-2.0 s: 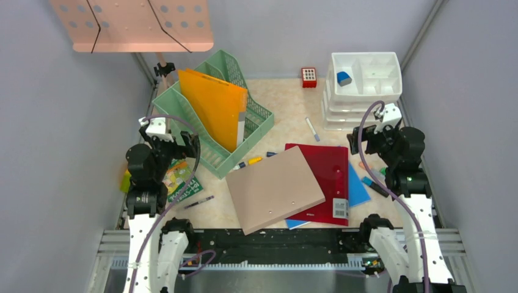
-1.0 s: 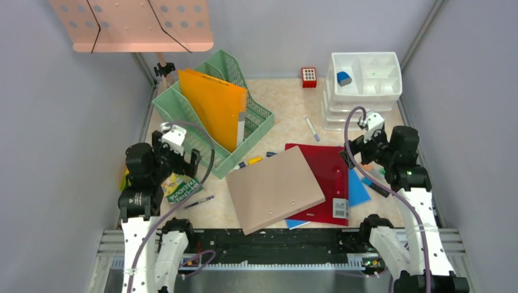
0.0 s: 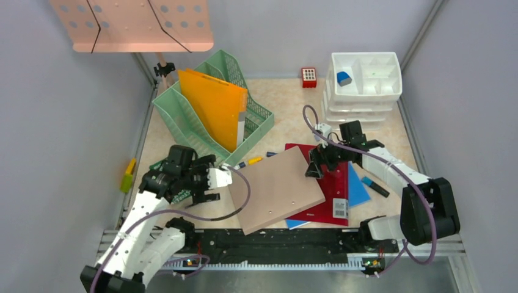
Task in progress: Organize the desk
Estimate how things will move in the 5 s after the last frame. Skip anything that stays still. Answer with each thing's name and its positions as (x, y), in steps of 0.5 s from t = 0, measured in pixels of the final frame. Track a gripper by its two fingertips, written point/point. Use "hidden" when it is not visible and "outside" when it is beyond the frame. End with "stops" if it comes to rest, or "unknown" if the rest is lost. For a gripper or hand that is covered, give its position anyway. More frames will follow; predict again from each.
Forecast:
tan folder: (274, 189) (274, 189) (274, 189) (274, 188) (275, 188) (277, 187) (282, 182) (291, 173) (300, 179) (295, 173) (297, 175)
robot's left gripper: (210, 170)/(212, 194) (226, 170)/(220, 194) (215, 154)/(218, 179) (225, 165)/(226, 190) (234, 187)/(228, 211) (241, 183)/(237, 206) (241, 182)/(238, 205) (250, 173)/(250, 198) (257, 173)/(258, 198) (257, 185)/(256, 208) (265, 157)/(274, 177)
robot's right gripper: (306, 174)/(317, 163) (304, 175)/(315, 164) (304, 175)/(315, 164) (304, 175)/(314, 166) (303, 178)/(312, 170) (304, 178)/(310, 173) (311, 172)/(311, 172) (323, 161)/(323, 161) (330, 167)/(331, 167) (326, 159)/(326, 159) (331, 159)/(331, 159)

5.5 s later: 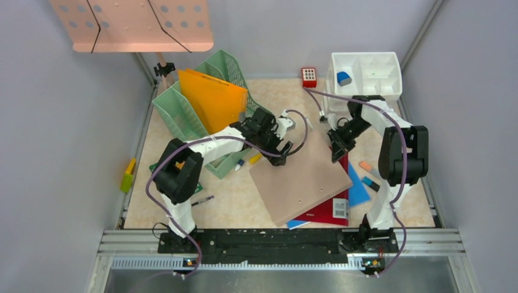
tan folder: (299, 176) (299, 178) (299, 179) (297, 179) (294, 179) (295, 181) (297, 185) (297, 187) stops
robot's left gripper: (272, 150)/(285, 163) (273, 152)/(286, 165) (264, 161)/(277, 174) (261, 161)/(274, 173) (264, 164)/(276, 175) (267, 169)/(279, 179) (270, 172)/(283, 179) (272, 172)/(286, 176) stops
robot's right gripper: (333, 162)/(334, 161) (334, 156)/(341, 151) (342, 181)/(350, 170) (346, 198)/(351, 187) (340, 190)/(347, 180) (332, 176)/(342, 169) (328, 167)/(339, 163) (329, 165)/(340, 165) (334, 165)/(344, 167) (331, 169)/(340, 173) (332, 170)/(344, 174)

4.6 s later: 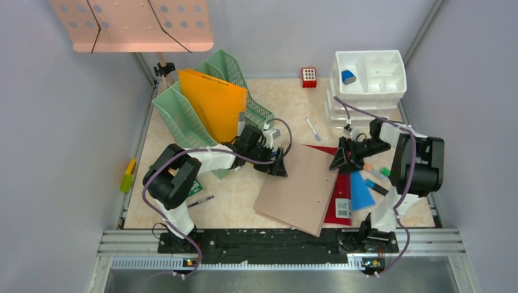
tan folder: (297, 189) (301, 189) (303, 189) (309, 189) (314, 189) (318, 189) (318, 189) (318, 188) (320, 183) (321, 161) (324, 132)
robot's left gripper: (274, 172)/(287, 176) (276, 172)/(290, 177) (278, 174)/(291, 178) (281, 180)/(292, 183) (282, 187)/(292, 189) (283, 186)/(294, 189) (283, 186)/(294, 189) (283, 186)/(294, 188) (283, 186)/(294, 188) (280, 181)/(291, 183) (274, 155)/(284, 167)
robot's right gripper: (330, 169)/(339, 173) (333, 170)/(346, 174) (332, 169)/(345, 174) (329, 162)/(340, 166) (326, 158)/(336, 160) (334, 156)/(347, 158) (336, 170)/(349, 170) (331, 171)/(342, 172) (326, 169)/(332, 171) (329, 164)/(330, 165) (338, 124)/(340, 123)

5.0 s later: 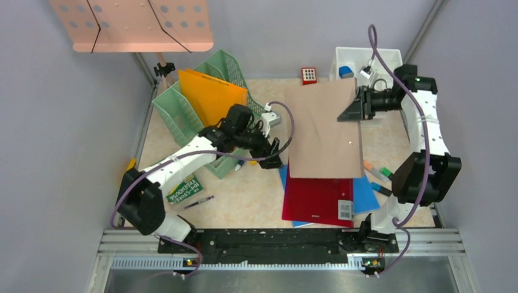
tan folder: (324, 130) (300, 96) (276, 62) (260, 60) (254, 66) (244, 69) (240, 72) (238, 74) (242, 70) (253, 61) (276, 42)
robot's left gripper: (273, 153)/(283, 166) (245, 122)/(259, 138) (219, 107)/(238, 119) (206, 104)/(226, 111) (205, 103)/(225, 109) (204, 102)/(225, 108) (205, 104)/(225, 110) (206, 108)/(226, 113) (192, 109)/(215, 112) (177, 107)/(202, 108) (173, 106)/(199, 107)
robot's right gripper: (339, 119)/(341, 119) (318, 75)/(320, 74) (289, 53)/(292, 52) (267, 54)/(271, 51) (263, 63)/(267, 61) (252, 66)/(256, 63) (247, 69)/(251, 66) (247, 72)/(251, 70) (248, 72)/(252, 70) (259, 64)/(264, 61) (289, 33)/(295, 30)

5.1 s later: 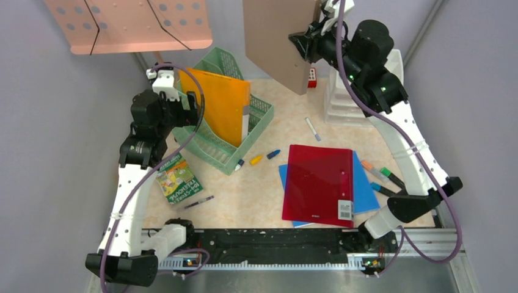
tan folder: (279, 39) (262, 51) (237, 61) (223, 66) (218, 71) (226, 88) (224, 86) (211, 90) (208, 95) (205, 99) (206, 100)
pink perforated music stand: (133, 24) (132, 24) (130, 24) (120, 24) (107, 25) (115, 24) (126, 23) stops
robot's left gripper: (172, 106)/(199, 107) (167, 106)/(195, 106) (165, 106)/(193, 106) (165, 107)/(193, 107) (162, 109)/(190, 108) (152, 112)/(181, 108) (154, 114)/(182, 111) (155, 116)/(183, 113) (154, 117)/(181, 114) (154, 117)/(181, 114) (149, 118)/(176, 114)
robot's right gripper: (291, 34)/(296, 30) (282, 49)/(286, 45) (252, 58)/(256, 55) (235, 62)/(239, 59) (234, 71)/(238, 68) (239, 94)/(242, 91) (235, 84)/(238, 80) (221, 88)/(224, 85) (217, 86)/(220, 83) (215, 99)/(218, 95) (217, 99)/(221, 95)

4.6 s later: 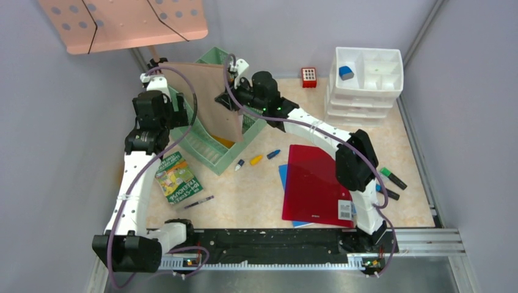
robot's right gripper: (216, 99)/(219, 96) (217, 100)/(223, 95) (218, 102)/(225, 93) (222, 107)/(229, 98) (227, 114)/(230, 111) (230, 115)/(234, 112) (225, 103)/(228, 99) (229, 113)/(232, 109) (219, 91)/(225, 82) (222, 103)/(228, 96) (225, 109)/(231, 103)

